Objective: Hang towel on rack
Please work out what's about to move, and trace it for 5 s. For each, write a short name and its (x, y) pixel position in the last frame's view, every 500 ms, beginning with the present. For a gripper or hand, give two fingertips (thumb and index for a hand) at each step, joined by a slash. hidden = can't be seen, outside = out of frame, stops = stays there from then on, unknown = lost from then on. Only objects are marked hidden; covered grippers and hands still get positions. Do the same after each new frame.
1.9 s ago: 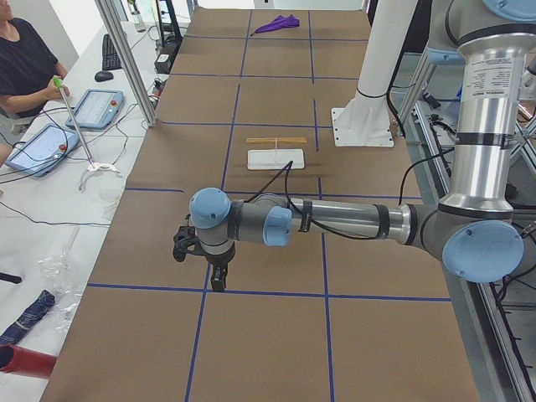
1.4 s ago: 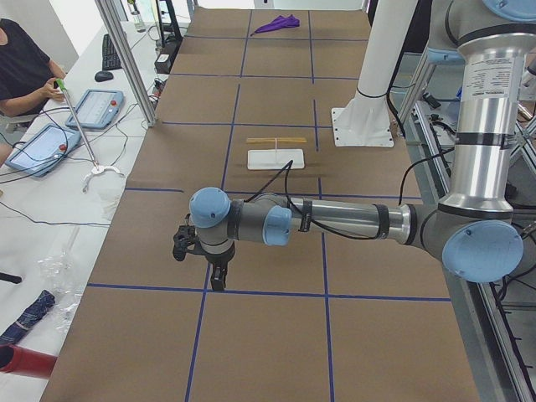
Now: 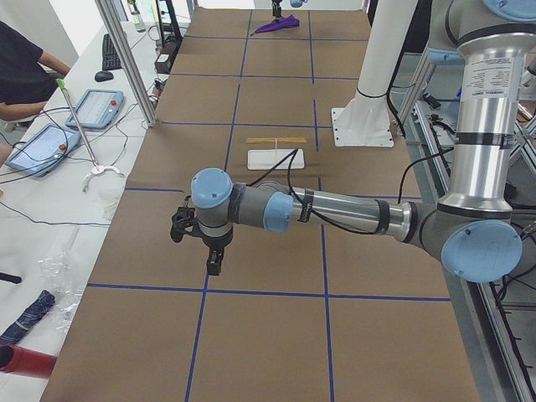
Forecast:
purple towel: (278, 24) (278, 24) (278, 24) (277, 25) (274, 26) (270, 27) (262, 25) (251, 25) (239, 27) (228, 29) (227, 41)
robot's left gripper: (217, 271)/(224, 242) (217, 267)/(223, 238) (217, 266)/(223, 237) (217, 266)/(223, 237) (216, 265)/(223, 236) (216, 265)/(223, 237) (217, 263)/(223, 235) (213, 260)/(221, 232) (202, 243)/(214, 217) (200, 203)/(210, 179) (200, 164)/(205, 141)
robot's right gripper: (278, 23)/(275, 17) (283, 26)/(280, 20) (287, 26)/(284, 19) (288, 27)/(285, 20) (286, 27)/(284, 22) (279, 26)/(278, 25) (267, 19)/(266, 18) (251, 9)/(250, 8) (238, 9)/(238, 8) (230, 17)/(230, 16) (230, 32)/(230, 32)

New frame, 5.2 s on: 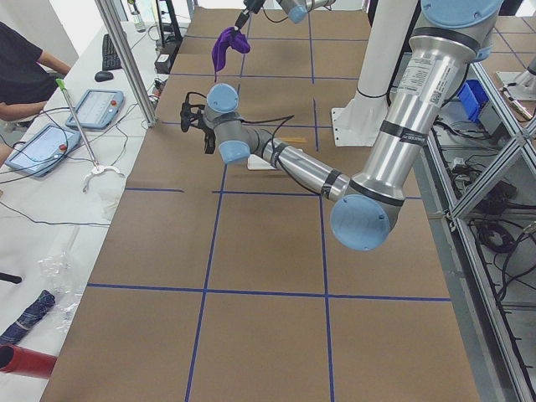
purple towel: (229, 47) (239, 52) (255, 57) (259, 59) (260, 60) (262, 60) (263, 59) (265, 59) (257, 69) (235, 95) (238, 101)
robot's left gripper: (207, 149)/(209, 126) (229, 121)/(223, 99) (243, 101)/(231, 82) (247, 89)/(233, 72) (255, 83)/(240, 67) (256, 81)/(242, 65) (251, 75)/(247, 70) (250, 72)/(250, 71) (251, 71)/(250, 70) (248, 69)/(248, 68) (243, 67)/(243, 67)
robot's right gripper: (233, 37)/(233, 37) (244, 44)/(244, 45) (258, 51)/(258, 51) (259, 48)/(259, 48) (259, 47)/(259, 47) (263, 49)/(263, 49) (264, 47)/(264, 48) (265, 47)/(264, 47) (271, 45)/(269, 50) (285, 46)/(280, 53) (296, 42)/(291, 48)

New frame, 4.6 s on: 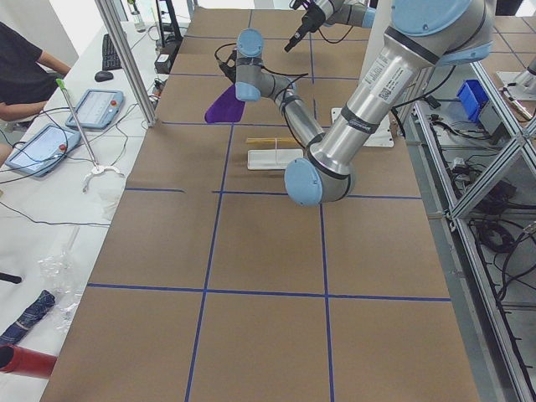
purple towel: (229, 102) (242, 100) (256, 98) (262, 97) (267, 97) (272, 98) (275, 112) (279, 126) (280, 139) (277, 148) (275, 153)
clear water bottle with black lid: (137, 18) (137, 18) (137, 18) (137, 18) (137, 18) (137, 18) (137, 18) (137, 18) (136, 17) (136, 16) (111, 24)
person's left hand: (64, 74)/(61, 79) (64, 74)/(61, 79) (64, 74)/(61, 79) (64, 74)/(61, 79) (64, 74)/(61, 79) (64, 74)/(61, 79) (62, 73)/(61, 79) (61, 73)/(60, 79) (73, 60)/(74, 64) (111, 25)/(113, 25) (108, 13)/(111, 13)
robot's left gripper: (247, 68)/(246, 68) (243, 66)/(243, 66) (248, 59)/(248, 59) (254, 54)/(253, 53) (264, 55)/(264, 55) (268, 69)/(267, 69) (269, 88)/(268, 88) (272, 106)/(272, 105) (273, 136)/(273, 136) (272, 161)/(271, 161) (274, 173)/(268, 165)
robot's right gripper: (289, 45)/(284, 53) (297, 42)/(292, 47) (288, 52)/(283, 49) (271, 61)/(267, 54) (263, 46)/(259, 39) (264, 27)/(260, 21) (270, 19)/(265, 12) stops

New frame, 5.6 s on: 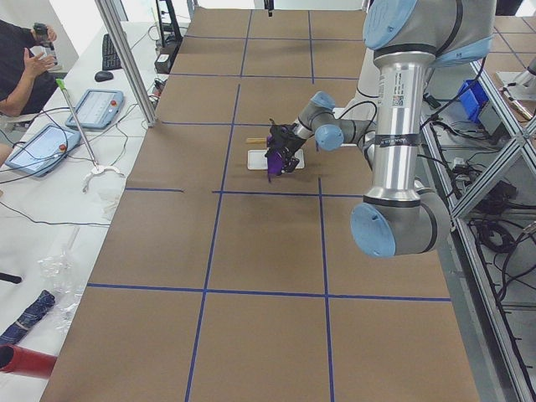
clear water bottle with black lid: (45, 44) (44, 55) (42, 63) (37, 60) (19, 38) (6, 20) (3, 10) (1, 4) (4, 11) (27, 43) (43, 63)
person's left hand: (47, 31)/(49, 38) (45, 41)/(48, 47) (44, 50)/(47, 56) (42, 53)/(44, 56) (31, 39)/(28, 35) (21, 26)/(16, 18) (14, 14)/(8, 8) (9, 6)/(4, 2) (16, 17)/(10, 7) (34, 42)/(33, 40) (45, 58)/(49, 61)
person's right hand: (26, 49)/(44, 54) (29, 50)/(47, 58) (29, 51)/(48, 60) (31, 56)/(49, 62) (47, 70)/(59, 76) (57, 79)/(64, 85) (57, 79)/(64, 85) (57, 79)/(64, 85) (57, 79)/(64, 85) (38, 65)/(55, 70) (25, 56)/(49, 59)
robot's left gripper: (275, 174)/(265, 158) (255, 173)/(250, 156) (230, 192)/(234, 174) (207, 250)/(220, 227) (210, 292)/(223, 264) (218, 295)/(228, 266) (223, 292)/(232, 262) (224, 290)/(232, 260) stops
robot's right gripper: (272, 17)/(268, 10) (270, 14)/(266, 8) (271, 12)/(268, 5) (272, 12)/(270, 6) (273, 12)/(271, 7) (274, 13)/(273, 8) (274, 13)/(274, 8) (273, 10)/(273, 5) (270, 6)/(270, 1) stops

